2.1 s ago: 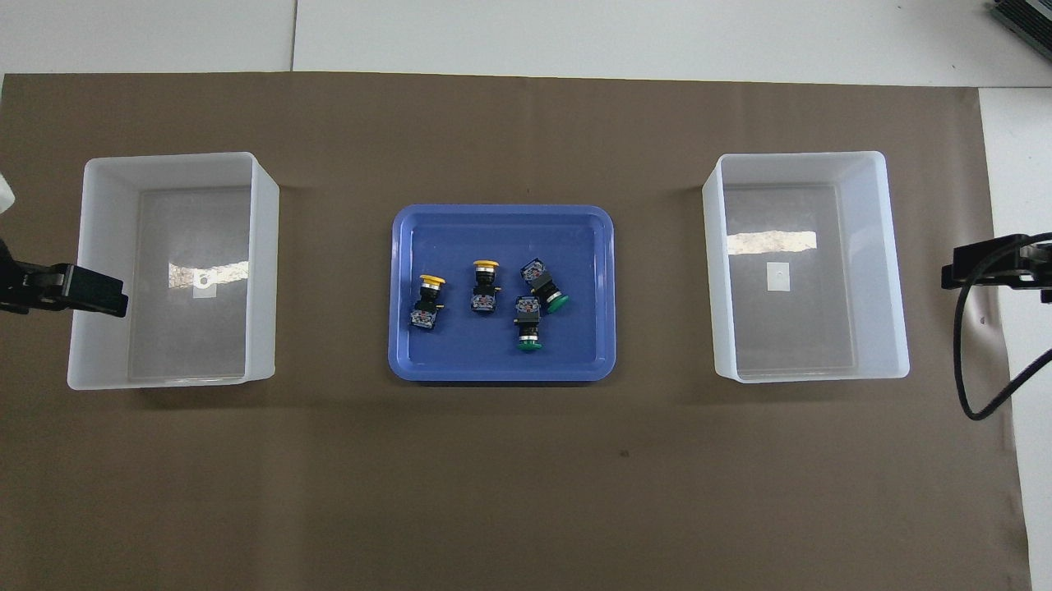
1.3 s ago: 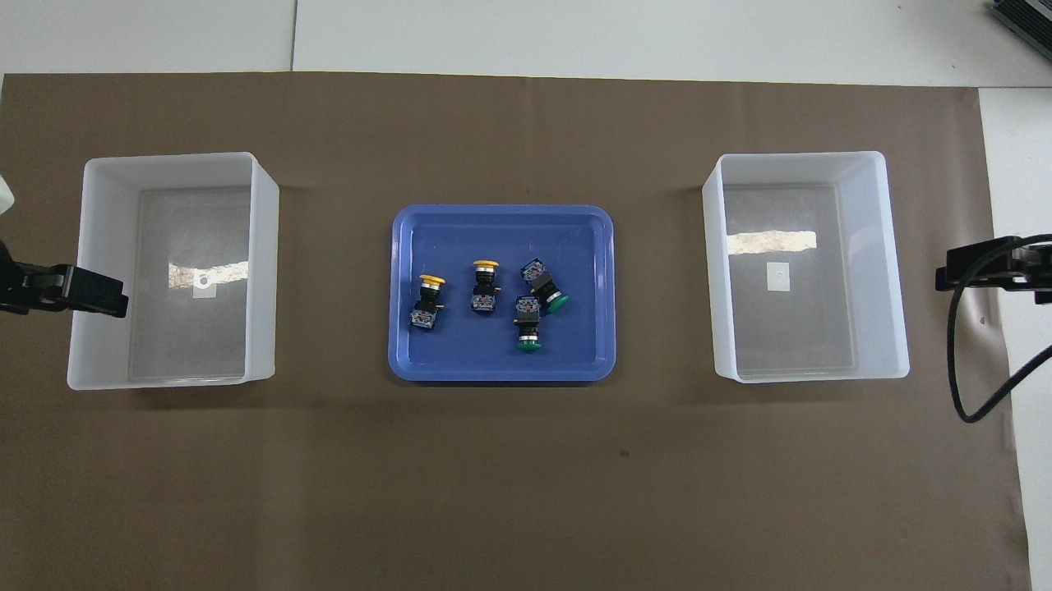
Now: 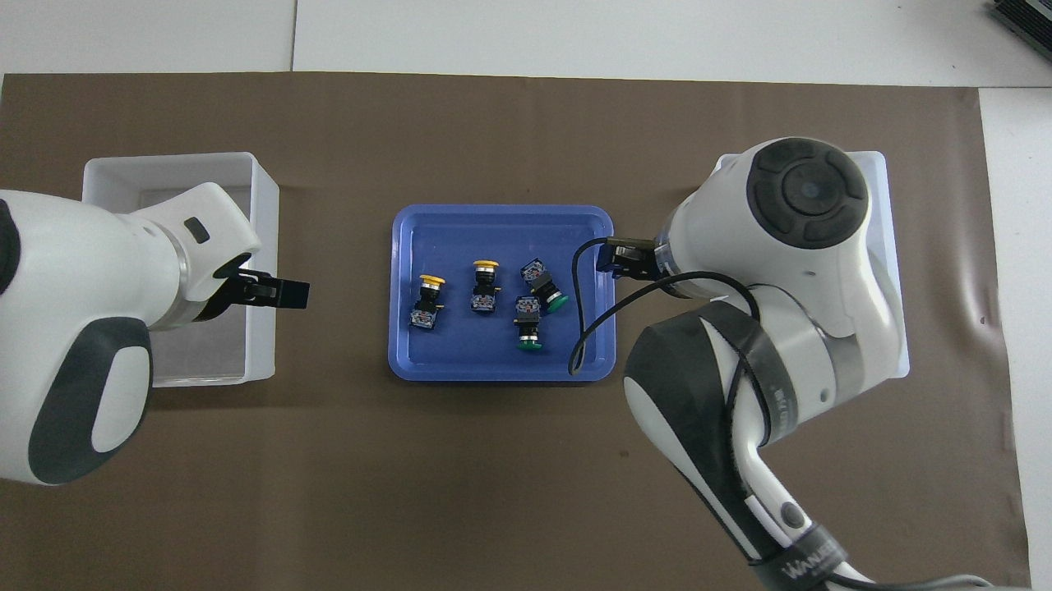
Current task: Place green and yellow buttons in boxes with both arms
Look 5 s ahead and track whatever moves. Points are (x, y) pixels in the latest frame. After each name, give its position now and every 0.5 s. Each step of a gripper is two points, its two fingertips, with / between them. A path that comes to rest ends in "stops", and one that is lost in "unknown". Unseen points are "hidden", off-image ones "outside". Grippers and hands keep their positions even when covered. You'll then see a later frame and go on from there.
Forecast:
yellow button: (427, 302) (427, 302) (427, 302) hidden hidden hidden hidden hidden (189, 197) (199, 203) (207, 208)
green button: (528, 323) (528, 323) (528, 323) (528, 323) (565, 316) (638, 301) (709, 277) (812, 248) (793, 240) stops
robot's left gripper: (285, 288)/(208, 276) (388, 310)/(322, 299) (403, 307)/(343, 295) (427, 302)/(376, 291) (454, 312)/(407, 302) (453, 321)/(418, 314) (422, 310)/(396, 306) (311, 243)/(282, 243) (206, 221)/(177, 215) (210, 225)/(183, 218) (217, 228)/(189, 221)
robot's right gripper: (692, 284)/(622, 271) (584, 315)/(523, 305) (565, 342)/(507, 338) (551, 351)/(506, 350) (557, 341)/(532, 340) (633, 346)/(603, 344) (801, 294)/(771, 295) (813, 274)/(788, 274) (813, 263)/(784, 263) (833, 244)/(773, 247) (754, 240)/(693, 264)

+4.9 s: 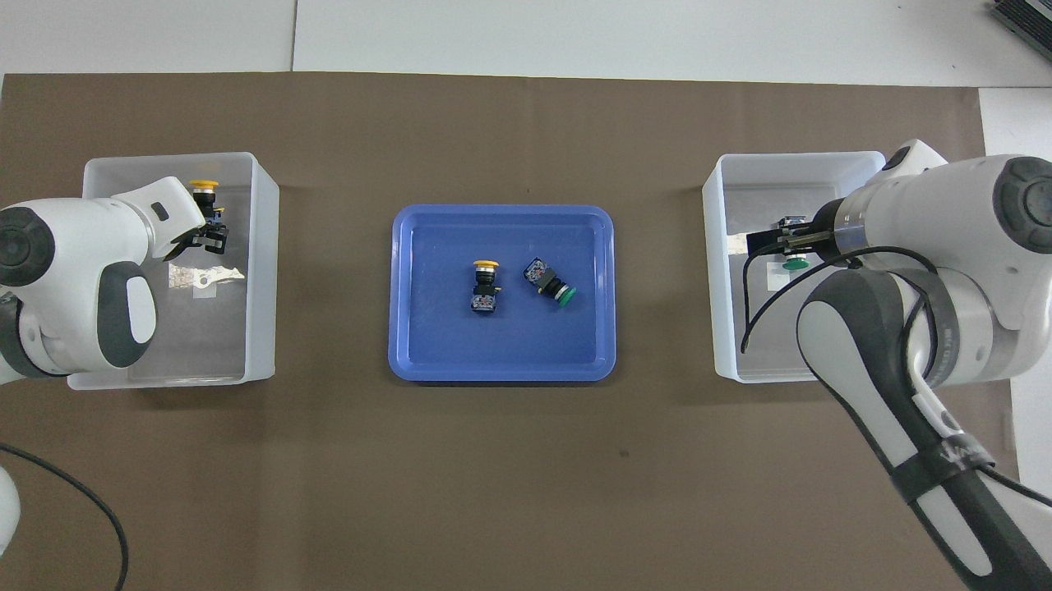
yellow button: (485, 286) (485, 286) (485, 286) (485, 286) (485, 286) (485, 286) (485, 286) (485, 286) hidden (208, 220) (166, 211)
green button: (549, 282) (549, 282) (549, 282) (549, 282) (549, 282) (570, 273) (691, 245) (730, 250) (802, 298) (781, 305) (781, 305)
robot's left gripper: (217, 228)/(191, 221) (226, 223)/(168, 212) (205, 212)/(137, 198) (292, 225)/(225, 207) (405, 262)/(342, 239) (458, 298)/(398, 278) (505, 301)/(450, 292) (490, 293)/(466, 290) (390, 263)/(363, 263) (210, 229)/(180, 234) (163, 215)/(134, 217)
robot's right gripper: (798, 235)/(734, 251) (640, 256)/(590, 296) (580, 247)/(538, 288) (563, 265)/(525, 306) (561, 274)/(531, 306) (584, 269)/(564, 286) (752, 241)/(726, 254) (827, 274)/(802, 281) (807, 300)/(784, 306) (826, 287)/(772, 301) (866, 254)/(802, 250)

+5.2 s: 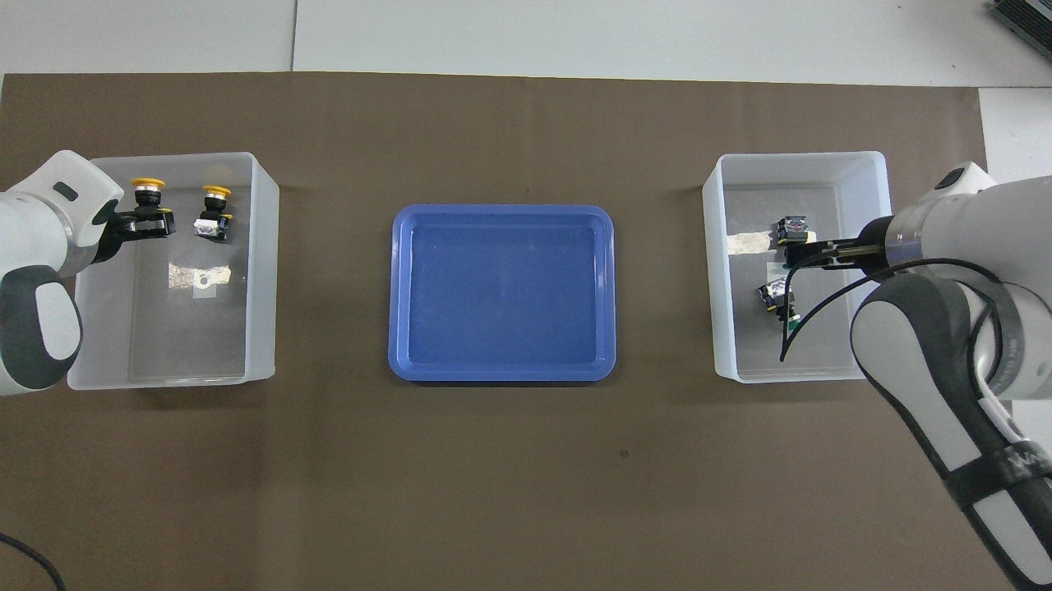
yellow button: (146, 207) (166, 204) (184, 207) stops
robot's left gripper: (172, 212)/(144, 214) (182, 211)/(155, 211) (199, 209)/(148, 209) (200, 219)/(136, 217) (219, 269)/(147, 261) (196, 286)/(111, 276) (140, 257)/(45, 250) (126, 268)/(30, 262) (113, 270)/(18, 267) (102, 271)/(7, 269) (99, 274)/(4, 270)
robot's right gripper: (905, 248)/(834, 240) (1005, 260)/(922, 247) outside/(976, 270) outside/(979, 275) outside/(971, 275) outside/(963, 278) outside/(963, 278) outside/(963, 278) outside/(963, 278) outside/(962, 278) (1042, 283)/(951, 277)

